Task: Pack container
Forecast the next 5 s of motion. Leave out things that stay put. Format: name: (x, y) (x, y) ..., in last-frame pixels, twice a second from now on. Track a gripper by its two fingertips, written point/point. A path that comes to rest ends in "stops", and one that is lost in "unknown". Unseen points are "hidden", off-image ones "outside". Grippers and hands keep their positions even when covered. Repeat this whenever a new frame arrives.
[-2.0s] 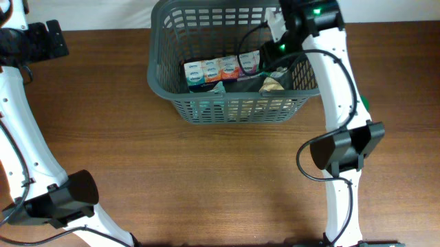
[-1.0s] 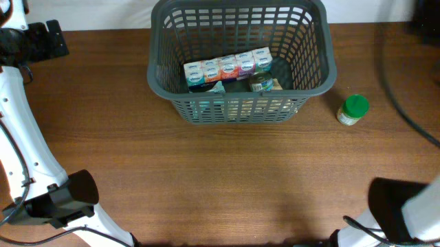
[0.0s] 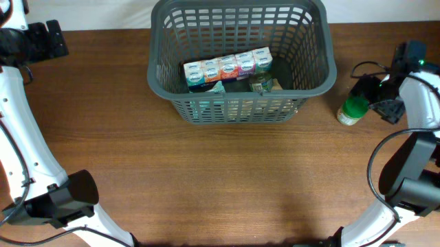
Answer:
green-lidded jar: (353, 110) (351, 108) (351, 109) (351, 109) (351, 110) (351, 110) (351, 110) (357, 103) (374, 86) (390, 69) (400, 59)
robot's right gripper: (352, 97)/(379, 116) (341, 93)/(367, 111) (344, 91)/(370, 109) (341, 95)/(364, 114) (340, 97)/(362, 115) (339, 100)/(361, 119) (342, 100)/(361, 117) (344, 102)/(360, 116) (347, 106)/(359, 117) (365, 97)/(379, 108) (368, 7)/(392, 11)

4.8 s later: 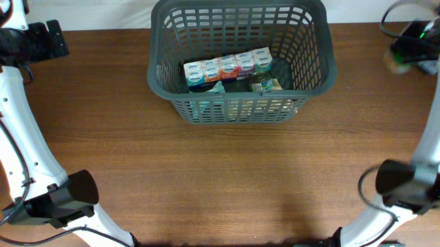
green-lidded jar: (400, 59) hidden hidden hidden (234, 80) stops
robot's right gripper: (396, 39)/(414, 51) (282, 31)/(302, 23) (236, 87)/(250, 80) (230, 95)/(253, 84) (278, 33)/(321, 15) (437, 26)/outside (412, 29)/outside (421, 32)/outside (417, 117)/outside (334, 154)/(370, 164) (324, 158)/(358, 166)

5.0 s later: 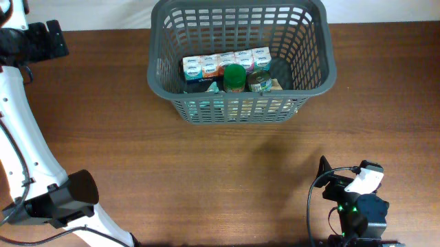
robot's left gripper: (14, 47)/(60, 38) (14, 47)/(60, 38) (44, 63)/(89, 57) (90, 126)/(137, 129) (109, 144)/(153, 150) (123, 147)/(162, 152) stops

